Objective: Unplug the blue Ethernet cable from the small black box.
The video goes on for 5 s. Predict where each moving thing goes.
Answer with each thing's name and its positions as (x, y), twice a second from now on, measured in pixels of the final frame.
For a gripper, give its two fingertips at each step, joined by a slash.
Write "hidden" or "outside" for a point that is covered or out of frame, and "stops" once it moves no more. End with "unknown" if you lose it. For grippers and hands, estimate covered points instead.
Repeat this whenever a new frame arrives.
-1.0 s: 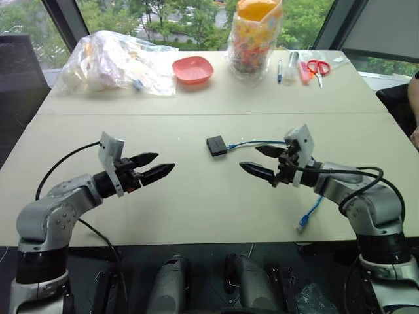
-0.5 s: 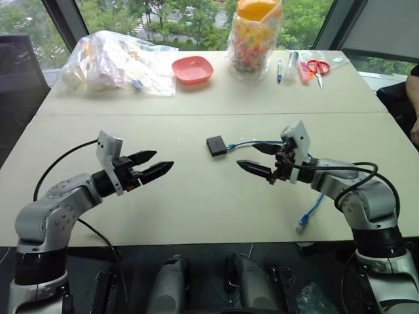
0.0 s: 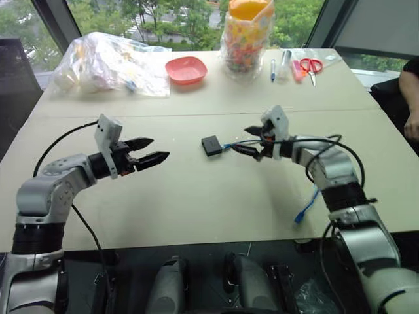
small black box: (211, 146) (209, 145) (205, 137) (205, 121) (205, 114) (200, 106) (205, 97) (203, 91) (206, 98) (209, 103) (201, 102)
blue Ethernet cable: (287, 166) (284, 168) (279, 168) (281, 157) (280, 153) (276, 148) (288, 137) (285, 132) (285, 138) (292, 141) (307, 146)
left gripper: (154, 140)/(170, 153) (151, 150)/(169, 163) (158, 142)/(174, 152) (186, 120)/(197, 126) (200, 114)/(205, 118) (197, 107)/(200, 109) (202, 99)/(204, 99) (201, 94)/(203, 94) (204, 101)/(206, 100) (207, 106)/(209, 105) (198, 104)/(200, 104)
right gripper: (244, 130)/(230, 146) (228, 140)/(219, 151) (218, 141)/(216, 145) (219, 125)/(218, 129) (219, 119)/(218, 124) (231, 110)/(215, 119) (219, 114)/(213, 112) (220, 103)/(217, 101) (221, 99)/(219, 97) (225, 102)/(223, 99) (242, 100)/(240, 97)

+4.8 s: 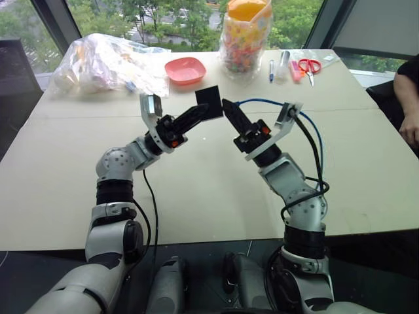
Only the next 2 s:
small black box: (209, 103) (187, 99) (200, 109) (213, 119) (217, 126)
blue Ethernet cable: (296, 142) (323, 152) (316, 163) (310, 174) (307, 178)
left gripper: (207, 106)/(209, 105) (185, 102)/(187, 102) (197, 111)/(200, 113) (210, 120)/(214, 124) (211, 122)/(219, 132)
right gripper: (225, 101)/(223, 99) (268, 99)/(266, 96) (256, 121)/(247, 121) (244, 142)/(229, 147) (241, 150)/(223, 155)

